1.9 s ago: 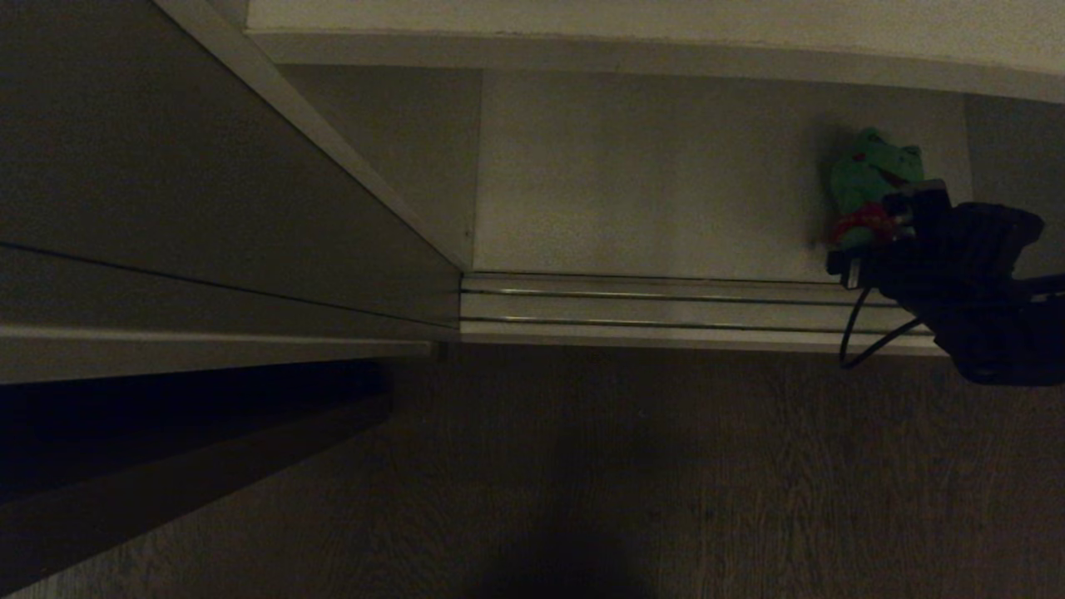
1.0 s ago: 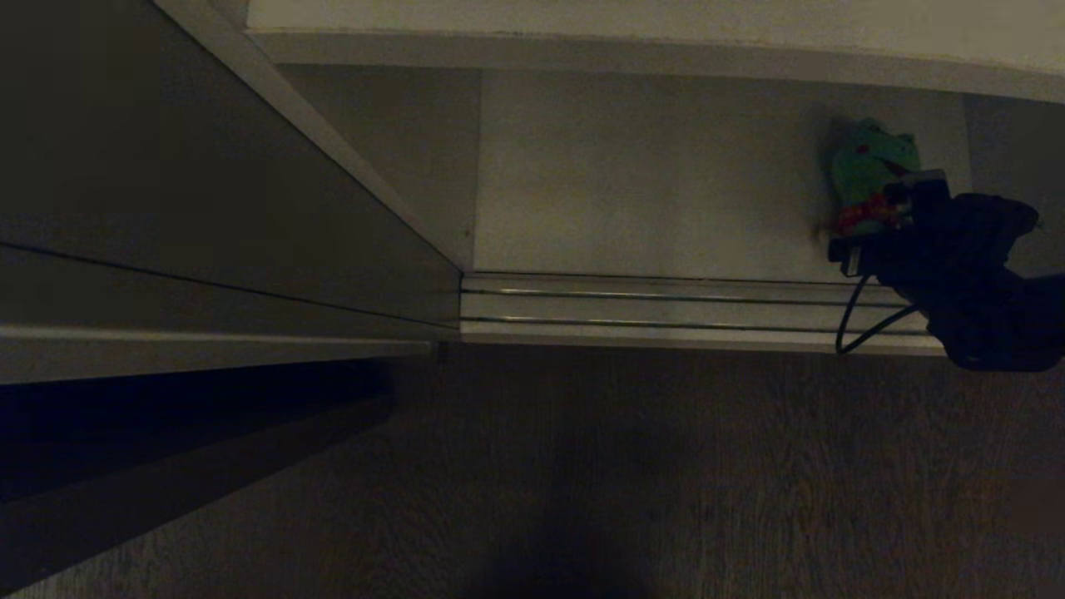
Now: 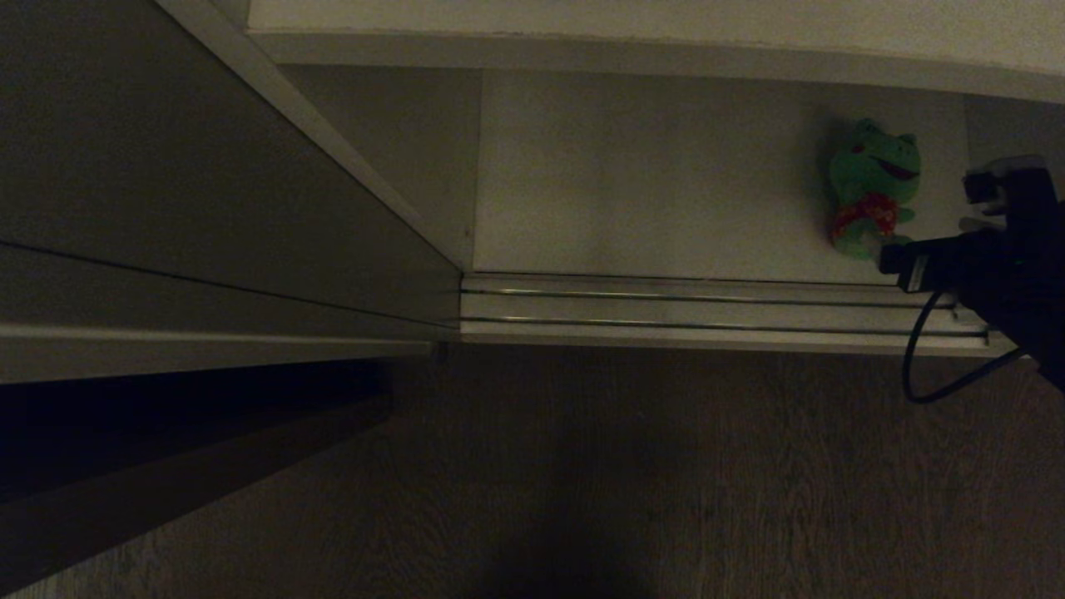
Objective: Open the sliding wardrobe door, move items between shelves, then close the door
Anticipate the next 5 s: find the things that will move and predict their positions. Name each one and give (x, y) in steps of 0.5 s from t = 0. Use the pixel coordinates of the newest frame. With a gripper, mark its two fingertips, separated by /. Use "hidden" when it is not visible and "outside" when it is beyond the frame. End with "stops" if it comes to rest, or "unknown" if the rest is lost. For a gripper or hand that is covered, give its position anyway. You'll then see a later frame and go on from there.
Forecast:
robot's right gripper: (865, 230)/(958, 222) (847, 239)/(933, 234) (821, 233)/(901, 231) (819, 199)/(898, 196) (821, 208)/(899, 204) (823, 206)/(901, 203) (831, 201)/(912, 197) (841, 200)/(924, 196) (845, 200)/(914, 197) (868, 207)/(874, 207) (874, 209)/(880, 209)

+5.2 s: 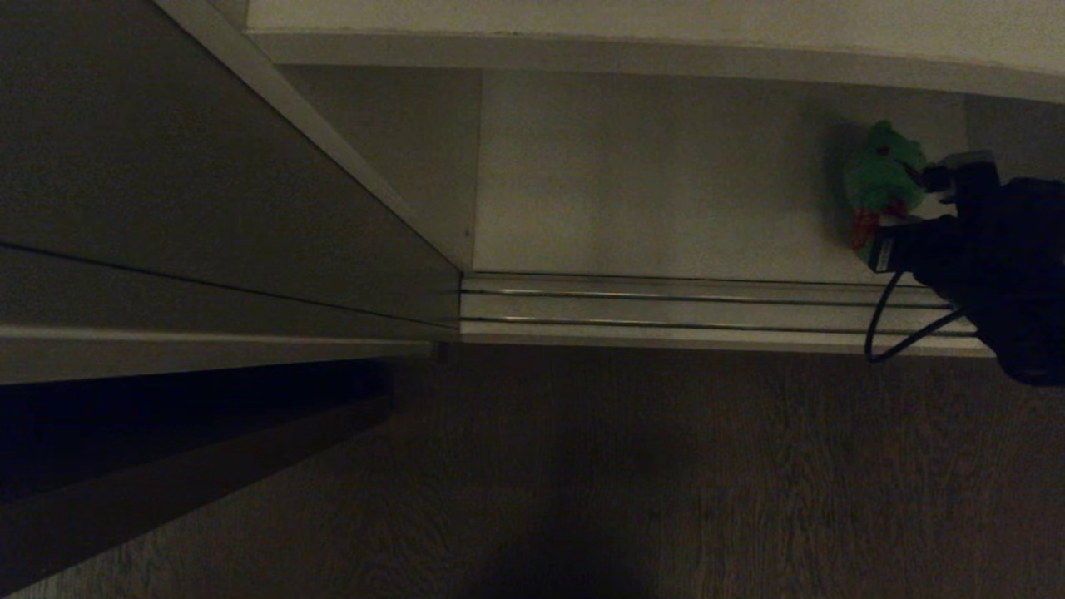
green frog plush toy: (884, 190) (944, 268) (1005, 347) (1045, 399) hidden (1048, 546) (1043, 537) stops
robot's right gripper: (884, 216)/(890, 215) (943, 250)/(950, 250) (1012, 373)/(1021, 372) outside outside outside outside stops

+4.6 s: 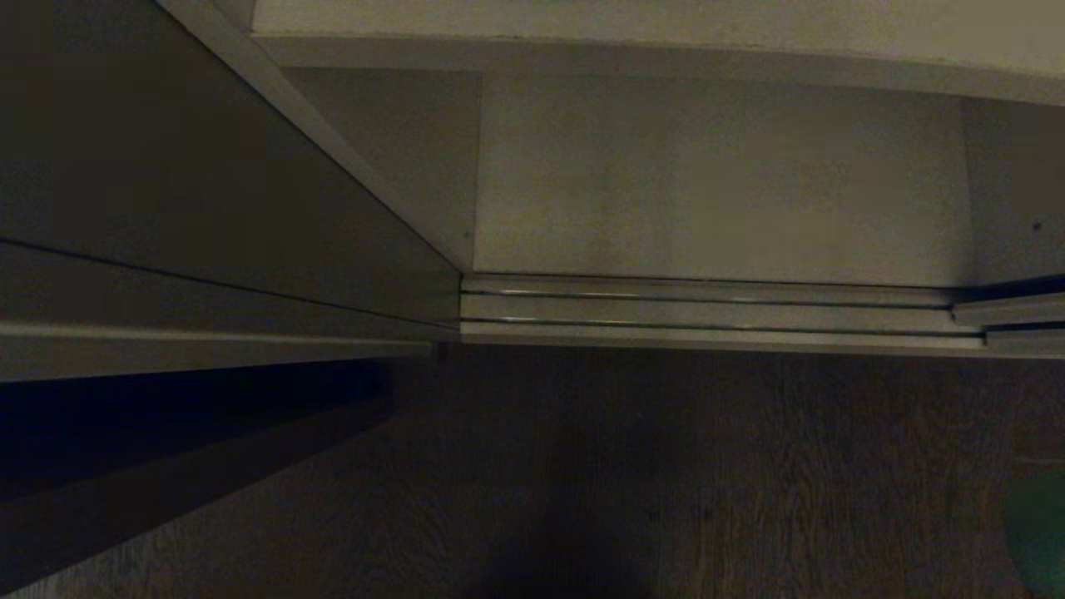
green frog plush toy: (1042, 536) (1042, 536) (1042, 536) (1042, 536) (1042, 536) (1042, 536) (1042, 536) (1042, 536) (1042, 536) (1044, 533) (1053, 453)
pale blue sliding wardrobe door: (1028, 343) (1018, 353) (1010, 366) (1004, 379) (1001, 391) (998, 403) (995, 410) stops

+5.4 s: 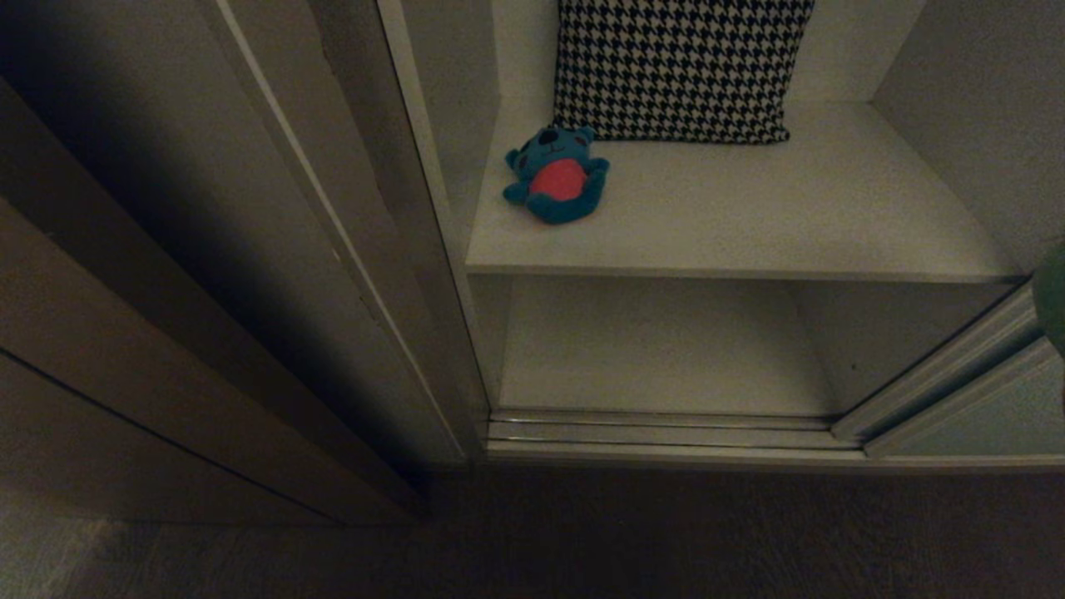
green frog plush toy: (1055, 306) (1005, 221) (958, 186) (918, 175) (894, 172) (884, 176) (866, 181) stops
robot's right gripper: outside (1035, 204)/(1043, 205) (934, 191)/(940, 192) (908, 173)/(914, 174) (891, 178)/(897, 179) (879, 176)/(898, 179) (862, 163)/(915, 172) (889, 124)/(958, 137) (1043, 94)/(1046, 95) outside outside

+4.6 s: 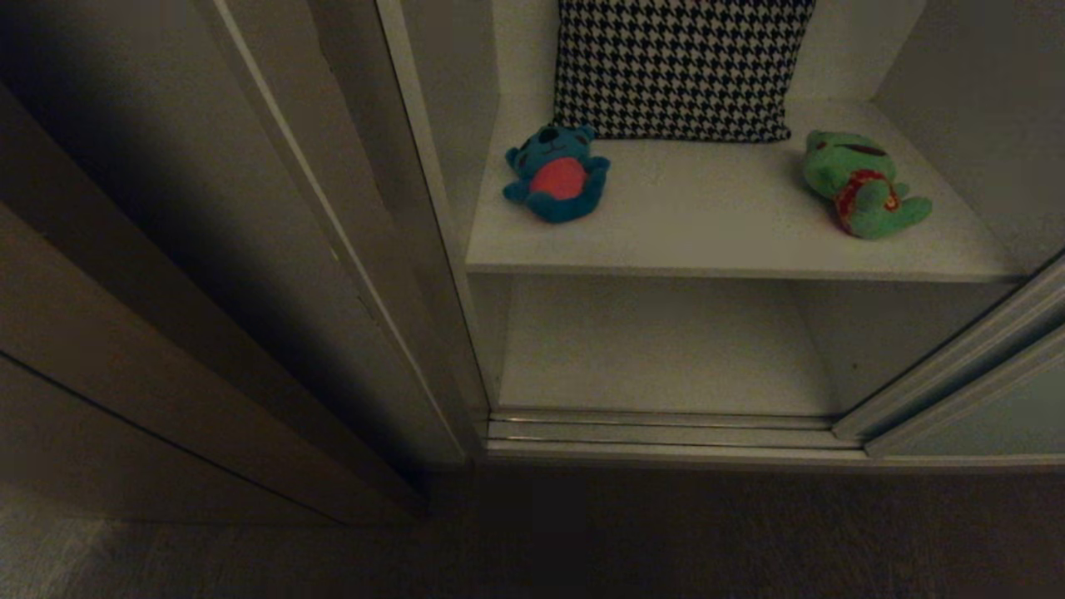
green frog plush toy: (862, 185) (862, 185) (862, 185) (862, 185) (862, 185) (862, 185) (848, 185) (797, 187) (730, 188) (683, 187) (671, 186)
pale blue sliding wardrobe door: (995, 413) (995, 413) (995, 413) (995, 413) (995, 413) (995, 413) (993, 411) (984, 400) (969, 382) (959, 364) (957, 359)

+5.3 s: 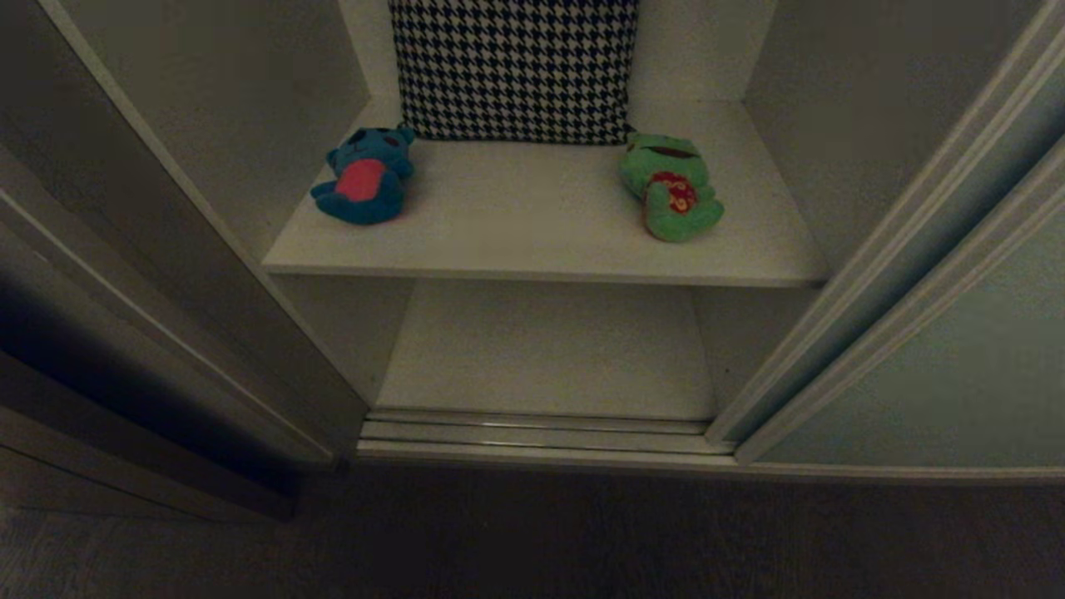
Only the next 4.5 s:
pale blue sliding wardrobe door: (957, 359) (957, 359) (957, 359) (957, 359) (957, 359) (957, 359) (957, 359) (957, 359) (952, 343) (940, 306)
robot's right gripper: outside outside outside outside outside outside outside outside (1042, 173)/(1043, 173) (976, 169)/(977, 170)

